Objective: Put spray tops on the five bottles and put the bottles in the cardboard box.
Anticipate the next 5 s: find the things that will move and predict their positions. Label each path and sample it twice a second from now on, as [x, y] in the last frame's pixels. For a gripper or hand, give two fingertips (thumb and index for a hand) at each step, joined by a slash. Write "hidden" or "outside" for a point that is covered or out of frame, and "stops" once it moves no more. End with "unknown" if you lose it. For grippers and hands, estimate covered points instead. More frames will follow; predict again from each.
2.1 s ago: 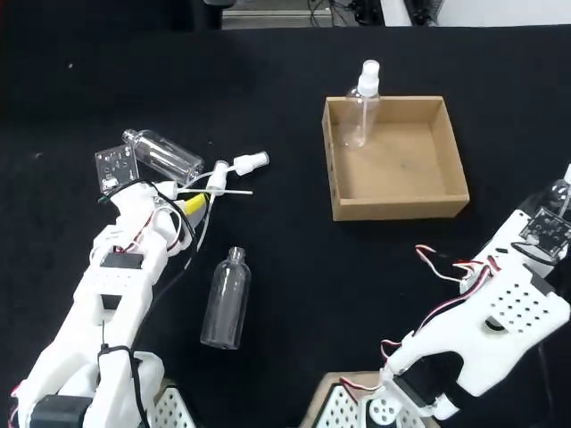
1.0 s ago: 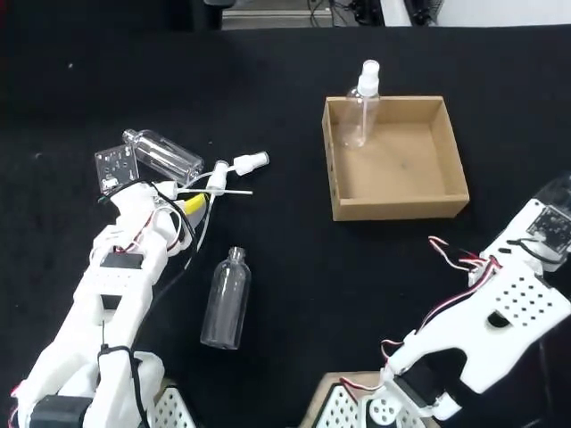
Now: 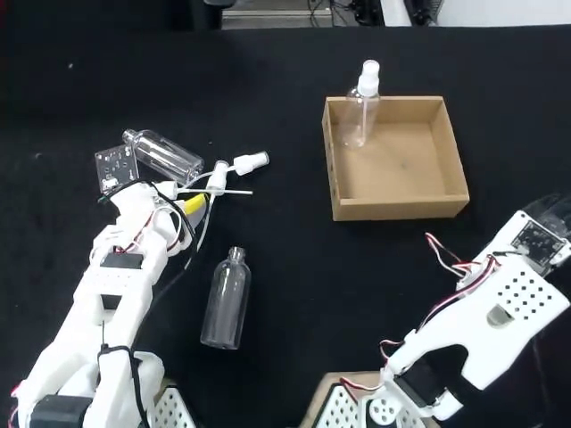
clear bottle with white spray top: [553, 218] [559, 209] [562, 201] [559, 200] [560, 197] [565, 193] [522, 99] [467, 100] [420, 104] [412, 105] [405, 105]
right gripper: [541, 200]/[567, 226] [548, 191]/[569, 217] [552, 184]/[569, 208] [548, 183]/[569, 206] [550, 179]/[569, 203] [555, 176]/[569, 200] [506, 84]/[543, 100] [452, 87]/[489, 99] [406, 93]/[442, 102] [399, 93]/[434, 102] [391, 92]/[427, 100]
human hand: outside outside outside outside outside outside outside [479, 426]/[475, 416] [481, 426]/[471, 406] [486, 424]/[466, 399] [485, 422]/[454, 401]

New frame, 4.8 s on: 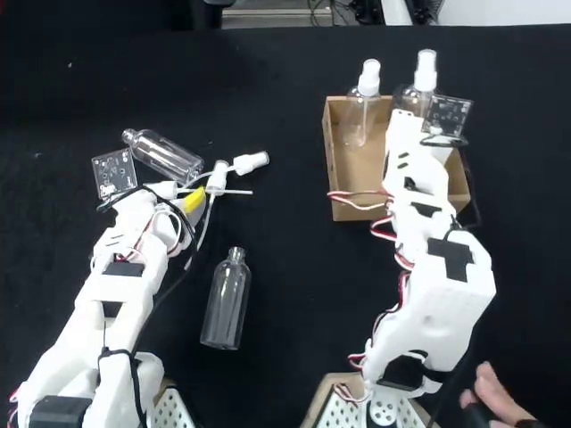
clear bottle with white spray top: [411, 103] [402, 105] [402, 105] [402, 105] [402, 106] [401, 108] stops
right gripper: [398, 90]/[434, 100] [387, 93]/[424, 101] [387, 93]/[424, 101] [387, 93]/[424, 101] [386, 93]/[423, 101] [383, 95]/[420, 103] [383, 96]/[428, 105] [385, 102]/[456, 116] [391, 108]/[466, 124] [402, 119]/[458, 131] [413, 131]/[445, 137]
human hand: [491, 424]/[463, 398] [466, 422]/[449, 398] [445, 422]/[446, 395] [453, 422]/[443, 402] [449, 424]/[437, 406] [432, 426]/[424, 413] [434, 426]/[427, 414] [434, 426]/[424, 416] outside outside outside

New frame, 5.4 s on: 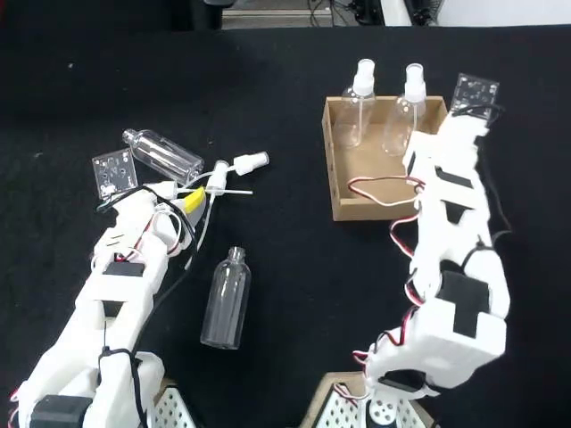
clear bottle with white spray top: [404, 111] [394, 103] [387, 98] stops
left gripper: [196, 186]/[203, 187] [196, 186]/[203, 187] [196, 186]/[203, 187] [196, 186]/[203, 187] [196, 186]/[203, 187] [196, 186]/[203, 187] [196, 186]/[203, 187] [191, 187]/[198, 188] [181, 189]/[189, 191] [172, 190]/[179, 193] [168, 191]/[176, 193]
right gripper: [422, 140]/[435, 143] [404, 132]/[417, 135] [393, 128]/[406, 130] [378, 131]/[391, 133] [363, 134]/[375, 135] [358, 132]/[370, 133] [356, 132]/[368, 133] [326, 162]/[345, 158] [278, 210]/[306, 199] [230, 259]/[268, 240] [211, 291]/[252, 269]

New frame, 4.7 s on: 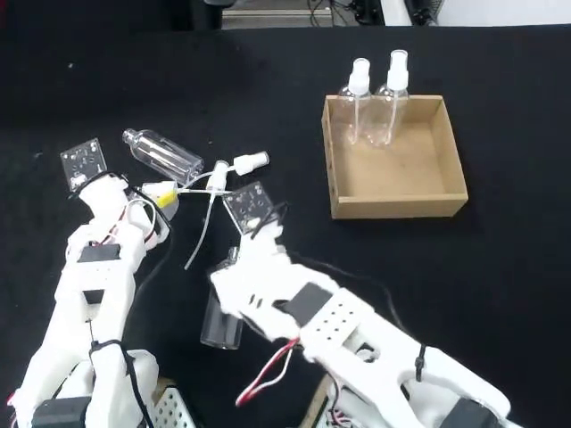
clear plastic bottle: [227, 300] [229, 301] [234, 293] [237, 280] hidden hidden [239, 267] [246, 242] [268, 231] [261, 251] [253, 249]
left gripper: [168, 191]/[176, 193] [168, 190]/[176, 193] [167, 187]/[175, 189] [166, 182]/[174, 183] [166, 182]/[174, 183] [166, 182]/[174, 183] [166, 182]/[174, 183] [166, 182]/[174, 183] [166, 182]/[174, 182] [163, 181]/[171, 181] [160, 180]/[167, 180]
right gripper: [211, 278]/[252, 256] [213, 302]/[254, 281] [219, 308]/[255, 287] [224, 291]/[255, 270] [225, 290]/[256, 269] [227, 286]/[256, 265] [222, 274]/[250, 253] [228, 244]/[258, 227] [250, 234]/[282, 220] [245, 259]/[276, 243] [238, 258]/[268, 241]

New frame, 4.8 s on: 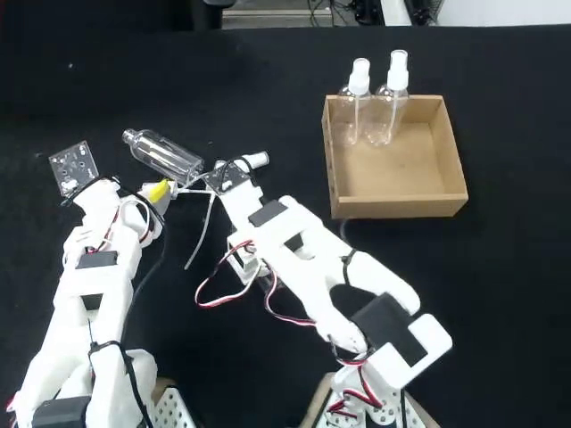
clear plastic bottle: [253, 256] [252, 240] [259, 226] [270, 215] [285, 205] [294, 198] stops
clear plastic bottle: hidden hidden [126, 237] [126, 237] [126, 237] [126, 237] [126, 237] [122, 239] [114, 243] [108, 246] [106, 247]
left gripper: [160, 180]/[167, 180] [160, 180]/[167, 180] [146, 178]/[155, 178] [161, 179]/[170, 179] [194, 184]/[204, 184] [201, 188]/[210, 188] [167, 193]/[176, 193] [148, 192]/[158, 192] [152, 182]/[164, 180] [145, 180]/[174, 169] [135, 187]/[181, 168]
right gripper: [238, 264]/[269, 247] [236, 249]/[267, 231] [240, 230]/[272, 214] [251, 218]/[284, 204] [266, 210]/[300, 198] [276, 205]/[310, 195] stops

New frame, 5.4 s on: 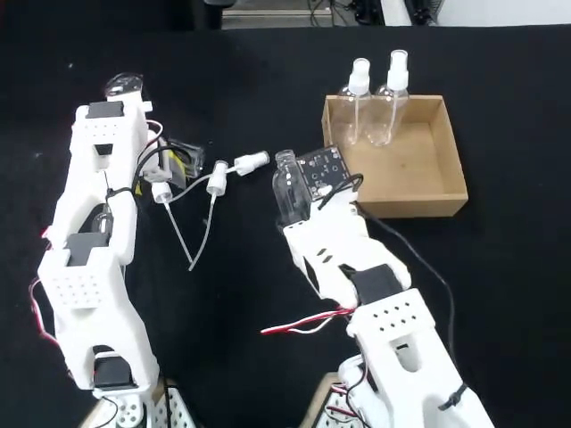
clear plastic bottle: [294, 197] [294, 197] [294, 197] [294, 197] [294, 197] [294, 197] [288, 211] [290, 217] stops
white spray top with tube: [169, 207] [157, 200] [148, 203] [179, 229] [167, 231] [153, 207] [149, 190] [194, 123] [242, 89] [260, 124] [276, 156]
white spray top with tube: [235, 169] [235, 169] [235, 169] [244, 184] [244, 184] [244, 184] [244, 184] [244, 184] [244, 184] hidden hidden
left gripper: [138, 193]/[189, 161] [137, 189]/[172, 170] [137, 186]/[161, 180] [151, 219]/[195, 188] [158, 210]/[181, 205] [144, 179]/[167, 176] [136, 159]/[163, 156] [176, 102]/[211, 96] [220, 72]/[259, 64] [243, 108]/[279, 104] [263, 137]/[301, 138]
right gripper: [276, 203]/[310, 193] [276, 203]/[310, 193] [276, 203]/[310, 193] [276, 203]/[310, 193] [276, 203]/[310, 193] [276, 203]/[310, 193] [266, 220]/[306, 202] [265, 224]/[308, 206] stops

